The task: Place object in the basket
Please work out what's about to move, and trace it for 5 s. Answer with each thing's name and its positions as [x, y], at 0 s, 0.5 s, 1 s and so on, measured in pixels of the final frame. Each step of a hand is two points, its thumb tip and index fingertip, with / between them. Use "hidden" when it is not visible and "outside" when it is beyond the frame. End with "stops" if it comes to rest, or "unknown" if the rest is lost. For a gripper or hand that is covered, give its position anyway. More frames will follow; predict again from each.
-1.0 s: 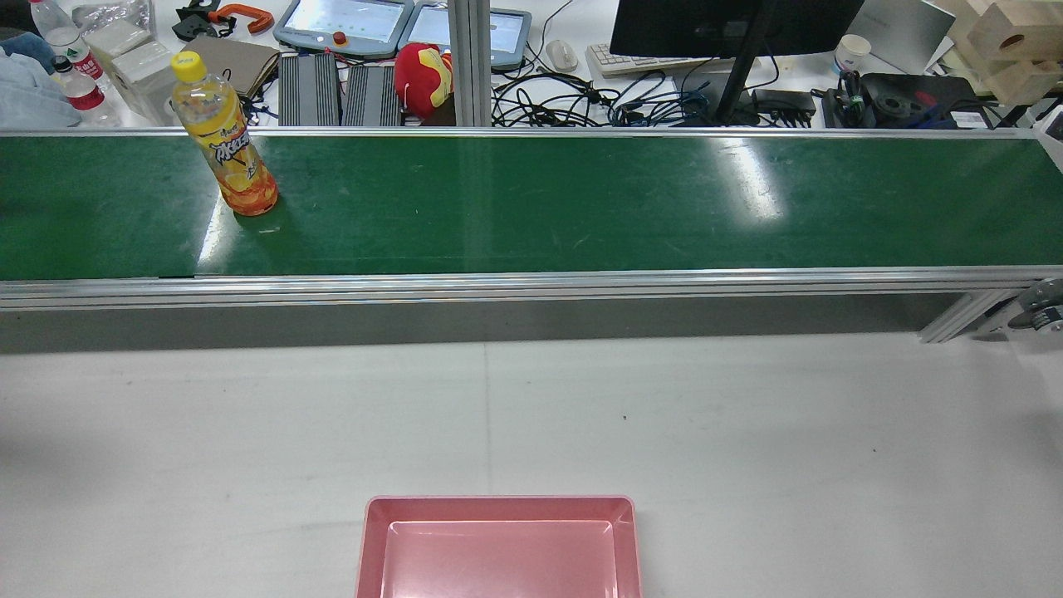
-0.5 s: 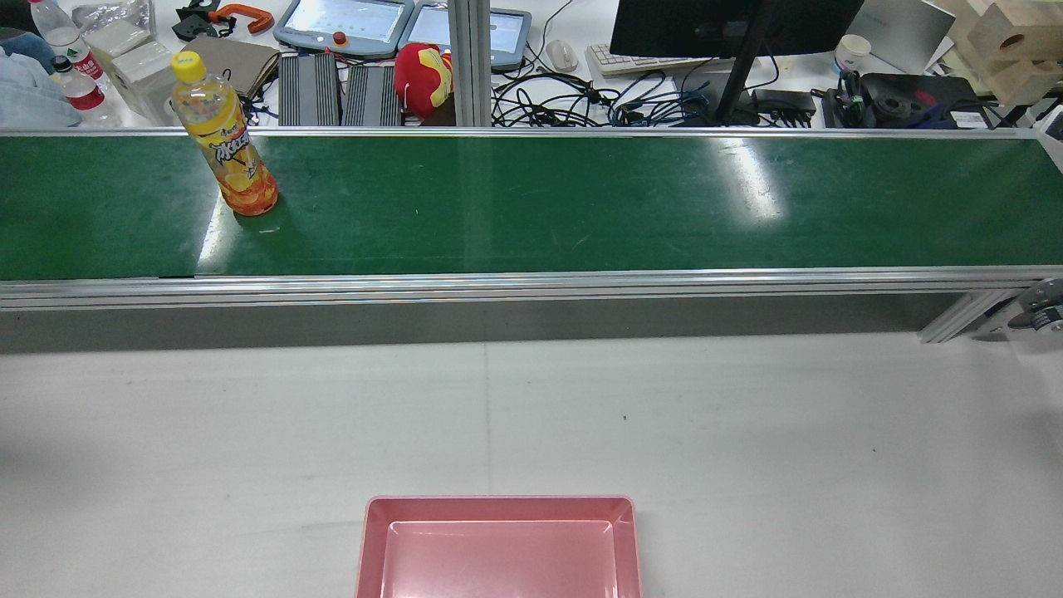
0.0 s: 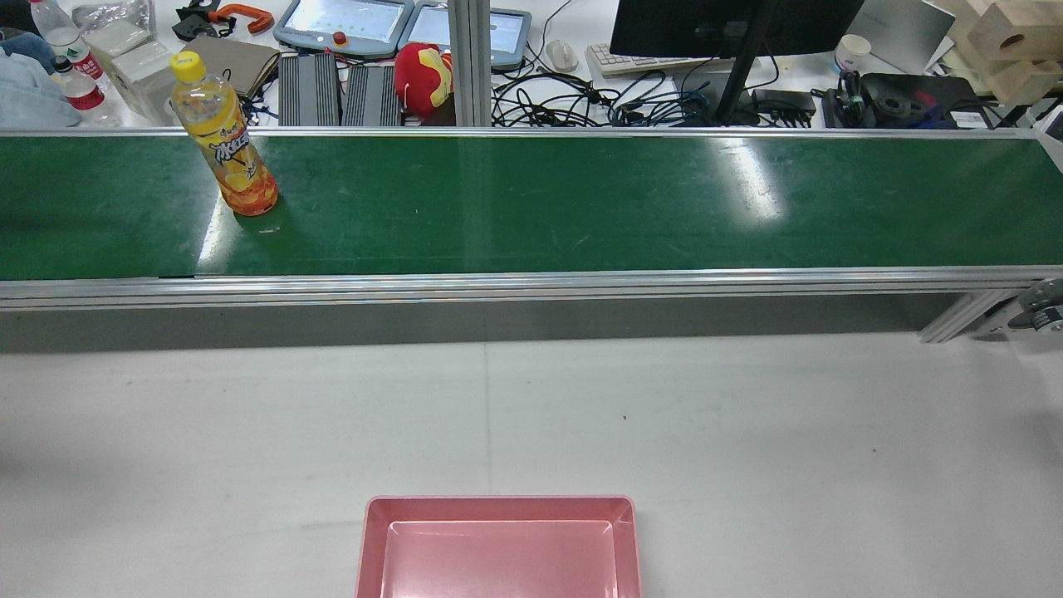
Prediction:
yellow-capped drink bottle: [226, 143] [226, 143] [226, 143] [226, 143] [226, 143] [226, 141] [210, 151] [233, 172] [312, 260] [414, 425] [450, 475]
five-fingered robot hand: outside [115, 148]/[113, 23] [143, 150]/[141, 22] [203, 154]/[194, 34] [232, 150]/[221, 43] [254, 129]/[250, 59] [225, 138]/[234, 90] [243, 159]/[266, 116] [318, 253]/[356, 211] [420, 431]/[472, 376] [454, 512]/[526, 421]

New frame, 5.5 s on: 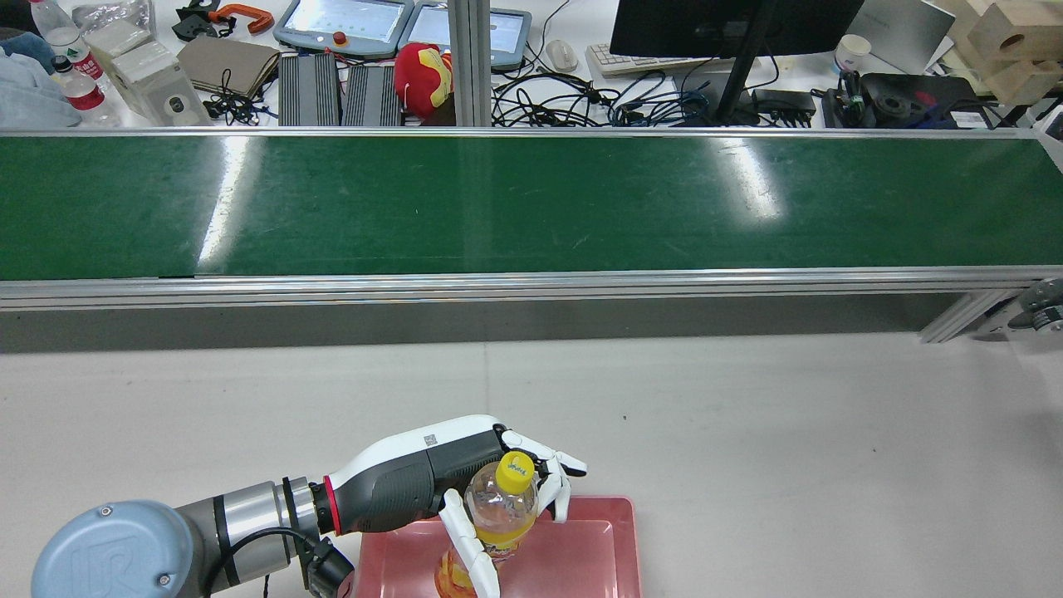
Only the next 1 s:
yellow-capped drink bottle: [488, 528] [439, 540] [404, 548]
five-fingered robot hand: [490, 596]/[583, 468] [475, 575]/[577, 422] [465, 560]/[573, 389]

